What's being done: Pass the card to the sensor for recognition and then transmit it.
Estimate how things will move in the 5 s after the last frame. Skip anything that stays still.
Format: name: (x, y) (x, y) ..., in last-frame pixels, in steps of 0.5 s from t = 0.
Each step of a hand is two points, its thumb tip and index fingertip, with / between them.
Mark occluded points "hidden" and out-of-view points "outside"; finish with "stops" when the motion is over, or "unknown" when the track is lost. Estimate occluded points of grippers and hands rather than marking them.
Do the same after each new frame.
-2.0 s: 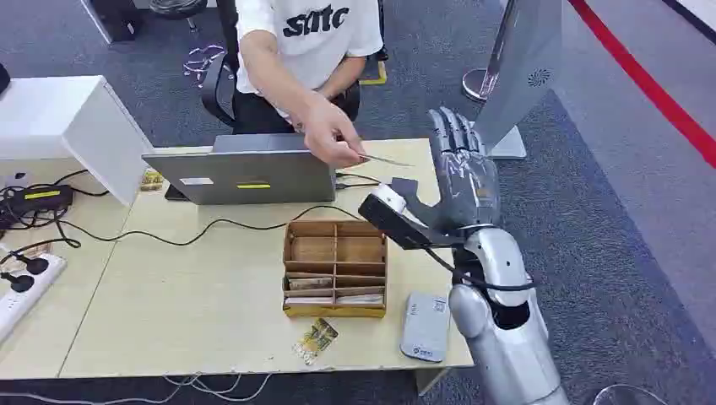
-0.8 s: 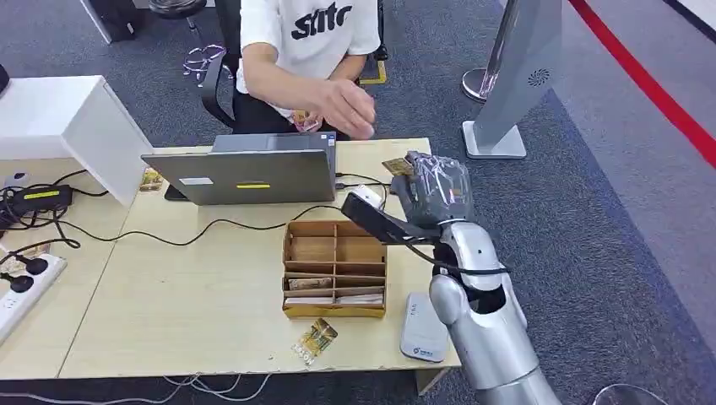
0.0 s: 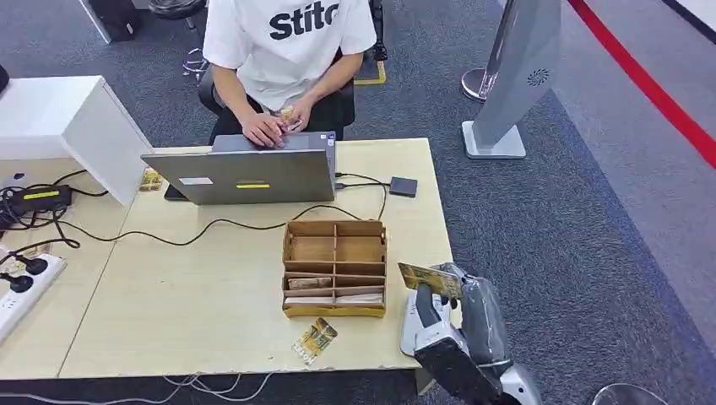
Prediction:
yellow printed card: (431, 281) (428, 299) (428, 302) (445, 313) (448, 318) (447, 303) (435, 262) (409, 219) (388, 195) (354, 145) (321, 102)
yellow printed card: (288, 113) (282, 116) (281, 114) (281, 114) (292, 111) (321, 105) (344, 182) (352, 303) (355, 304) stops
robot hand: (424, 288)/(434, 270) (423, 305)/(434, 288) (423, 309)/(434, 291) (441, 320)/(450, 303) (444, 323)/(454, 308) (442, 308)/(453, 292) (429, 268)/(440, 251) (405, 226)/(413, 206) (381, 206)/(389, 181) (358, 209)/(367, 156) (339, 235)/(354, 142)
human hand on the left: (282, 123)/(281, 142) (281, 124)/(283, 140) (277, 124)/(276, 141) (276, 125)/(276, 144) (289, 118)/(288, 132) (322, 103)/(318, 113) (343, 176)/(344, 185) (348, 276)/(359, 283) (357, 220)/(367, 226) (341, 147)/(346, 154) (302, 102)/(301, 115)
human hand on the right: (285, 121)/(289, 131) (276, 119)/(283, 131) (276, 120)/(286, 131) (277, 121)/(284, 132) (290, 115)/(295, 126) (324, 107)/(323, 122) (362, 119)/(354, 138) (378, 136)/(370, 154) (379, 134)/(370, 152) (362, 115)/(348, 130) (330, 96)/(314, 109)

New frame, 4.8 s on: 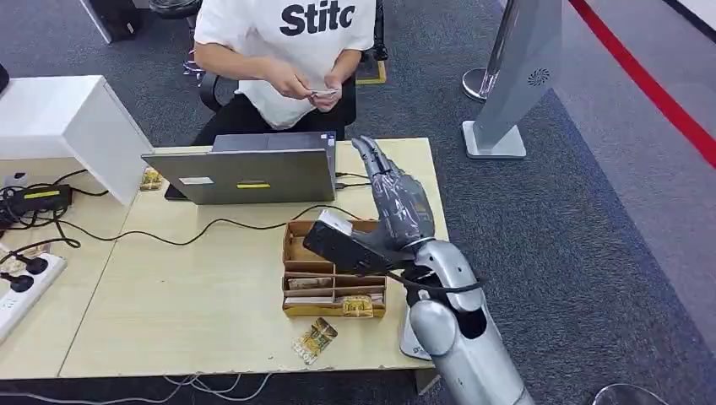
yellow printed card: (322, 92) (319, 116) (313, 118) (307, 119) stops
robot hand: (345, 230)/(355, 140) (331, 242)/(352, 144) (358, 275)/(393, 178) (385, 309)/(434, 212) (414, 318)/(462, 233) (409, 323)/(435, 250) (372, 329)/(366, 265) (370, 338)/(356, 275) (367, 343)/(350, 280) (360, 338)/(342, 277) (356, 333)/(338, 275)
human hand on the left: (310, 88)/(309, 96) (291, 123)/(289, 143) stops
human hand on the right: (335, 88)/(317, 101) (324, 109)/(310, 122) (314, 112)/(303, 124) (303, 115)/(297, 127) stops

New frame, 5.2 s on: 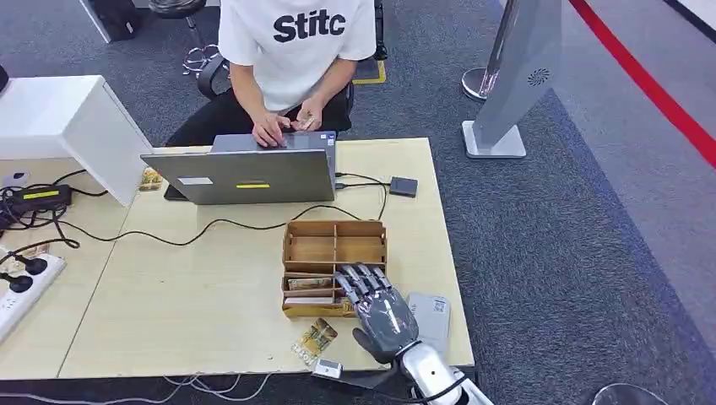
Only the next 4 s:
yellow printed card: (304, 123) (304, 123) (304, 123) (304, 123) (304, 123) (309, 125) (312, 125) (314, 118) (317, 115)
yellow printed card: (357, 305) (357, 304) (354, 283) (343, 236) (320, 205) (314, 196) (318, 166) (311, 98) (315, 114)
robot hand: (356, 331)/(337, 274) (355, 315)/(345, 296) (350, 293)/(342, 275) (339, 246)/(336, 229) (316, 212)/(314, 191) (311, 203)/(309, 181) (319, 199)/(318, 170) (350, 215)/(364, 164) (447, 230)/(503, 182)
human hand on the left: (291, 124)/(283, 144) (292, 124)/(284, 144) (291, 124)/(284, 143) (293, 125)/(285, 144) (293, 125)/(285, 144) (296, 147)/(273, 174) (307, 162)/(308, 189) (288, 98)/(294, 101) (288, 116)/(284, 132)
human hand on the right: (301, 120)/(293, 126) (299, 119)/(293, 126) (299, 120)/(292, 126) (300, 120)/(293, 126) (301, 120)/(294, 126) (305, 121)/(301, 129) (310, 120)/(303, 130) (314, 111)/(299, 125) (312, 112)/(295, 126)

